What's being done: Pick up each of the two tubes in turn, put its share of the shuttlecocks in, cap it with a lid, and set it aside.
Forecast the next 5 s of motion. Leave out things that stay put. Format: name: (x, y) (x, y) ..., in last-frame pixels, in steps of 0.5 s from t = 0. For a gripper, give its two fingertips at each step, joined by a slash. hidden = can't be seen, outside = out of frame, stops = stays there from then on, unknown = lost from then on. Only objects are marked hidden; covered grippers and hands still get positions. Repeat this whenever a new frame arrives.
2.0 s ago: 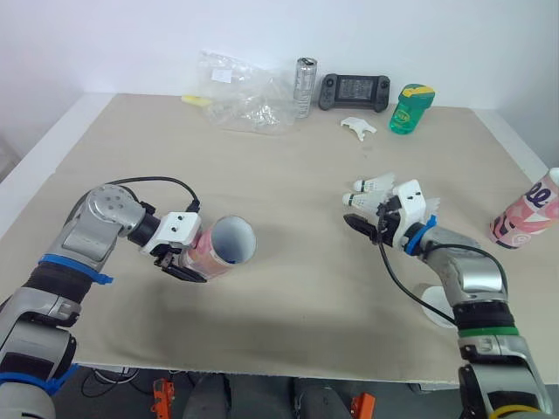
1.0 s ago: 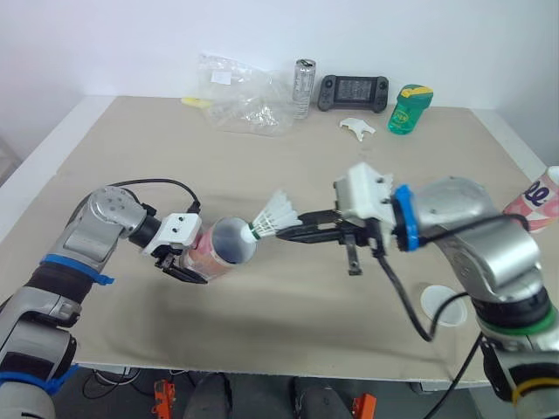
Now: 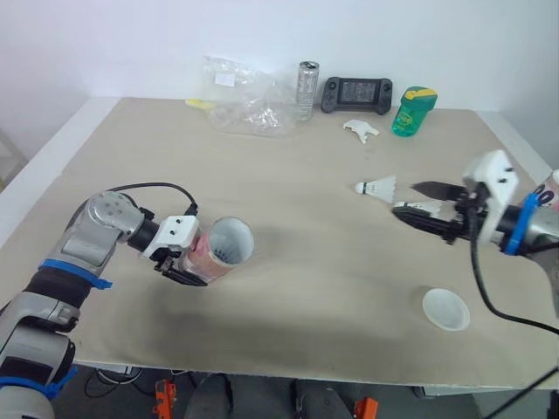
white shuttlecock: (418, 209) (418, 209) (418, 209) (440, 187) (368, 208) (296, 229) (224, 250) stops
white shuttlecock: (376, 187) (376, 187) (376, 187) (376, 187) (378, 188) (380, 189) (382, 189) (382, 189) (380, 189) (361, 190) (296, 197)
right gripper: (391, 210)/(411, 186) (430, 223)/(453, 211) (406, 217)/(425, 209) (433, 196)/(441, 193) (397, 198)/(406, 183) (362, 200)/(371, 173) (326, 202)/(335, 163) (392, 191)/(418, 174) (368, 200)/(390, 188) (356, 199)/(364, 193) (300, 214)/(307, 203)

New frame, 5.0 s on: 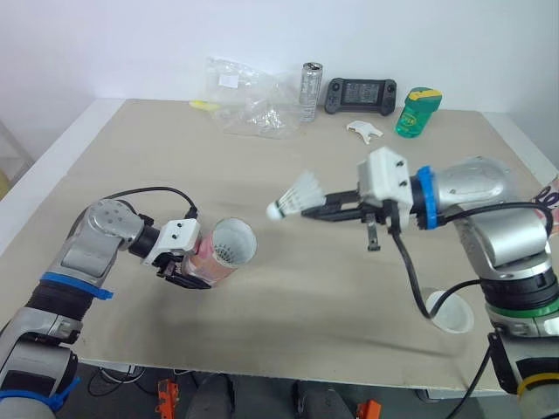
pink shuttlecock tube: (218, 250) (218, 250) (218, 250) (218, 250) (218, 249) (221, 247) (258, 242) (289, 261) (288, 260) stops
white shuttlecock: (296, 197) (255, 227) (231, 244) hidden hidden (228, 238) (259, 229) (291, 248) stops
round white lid: (450, 312) (450, 312) (450, 312) hidden hidden (450, 312) (457, 319) (448, 309) (449, 306) (434, 290) (389, 260)
left gripper: (211, 287)/(216, 248) (212, 287)/(216, 248) (212, 287)/(217, 248) (213, 287)/(217, 247) (213, 286)/(217, 247) (216, 285)/(220, 246) (266, 284)/(265, 244) (298, 300)/(294, 259) (296, 299)/(293, 258) stops
right gripper: (300, 214)/(307, 203) (270, 254)/(258, 219) (245, 273)/(225, 232) (228, 260)/(218, 241) (220, 246)/(216, 241) (245, 209)/(241, 204) (388, 244)/(374, 198) (445, 301)/(431, 263) (441, 295)/(435, 277) (425, 276)/(424, 270) (381, 244)/(381, 238)

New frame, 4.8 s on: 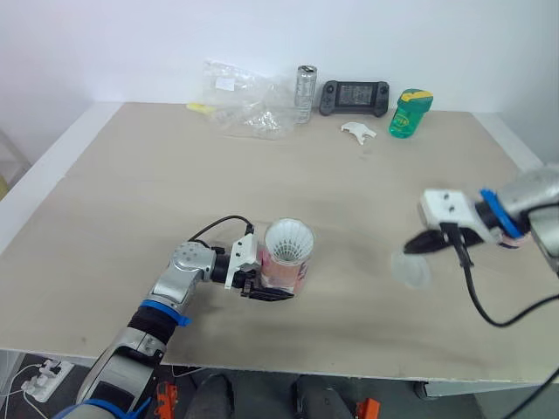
round white lid: (411, 268) (357, 249) (303, 230) (293, 232) (293, 237) (293, 240) (291, 239) (288, 240) (286, 242) stops
left gripper: (294, 296)/(292, 256) (291, 297)/(290, 257) (287, 298)/(288, 257) (286, 299)/(287, 258) (286, 299)/(287, 258) (287, 299)/(288, 258) (286, 299)/(287, 258) (284, 300)/(285, 259) (282, 301)/(283, 260) stops
right gripper: (404, 252)/(404, 247) (348, 232)/(347, 226) (292, 211)/(289, 204) (281, 213)/(278, 206) (283, 218)/(279, 212) (286, 224)/(281, 217) (288, 221)/(277, 199) (286, 223)/(274, 199) (282, 235)/(274, 221) (282, 238)/(274, 225) (320, 260)/(311, 218)

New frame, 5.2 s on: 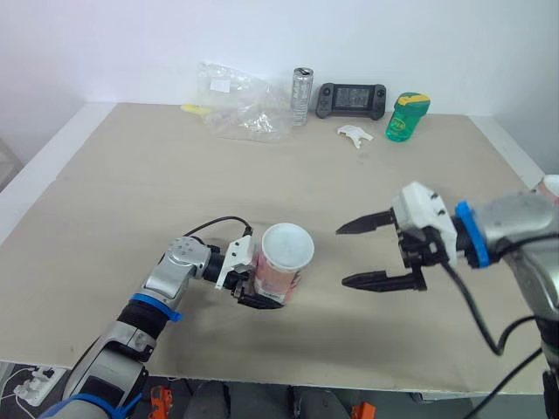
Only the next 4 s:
pink shuttlecock tube: (283, 264) (279, 262) (281, 261) (281, 261) (279, 260) (276, 258) (305, 248) (381, 226) (456, 203)
round white lid: (287, 245) (281, 244) (284, 244) (283, 244) (280, 241) (278, 237) (310, 225) (395, 201) (480, 178)
left gripper: (284, 306)/(285, 261) (252, 302)/(257, 263) (226, 304)/(225, 258) (220, 306)/(215, 255) (226, 308)/(220, 256) (231, 310)/(226, 257) (244, 300)/(238, 247) (269, 272)/(262, 221) (295, 243)/(286, 195)
right gripper: (341, 282)/(335, 232) (325, 302)/(327, 254) (301, 304)/(307, 259) (285, 304)/(295, 261) (277, 298)/(288, 261) (270, 291)/(283, 261) (291, 277)/(308, 254) (353, 252)/(379, 236) (415, 228)/(450, 217)

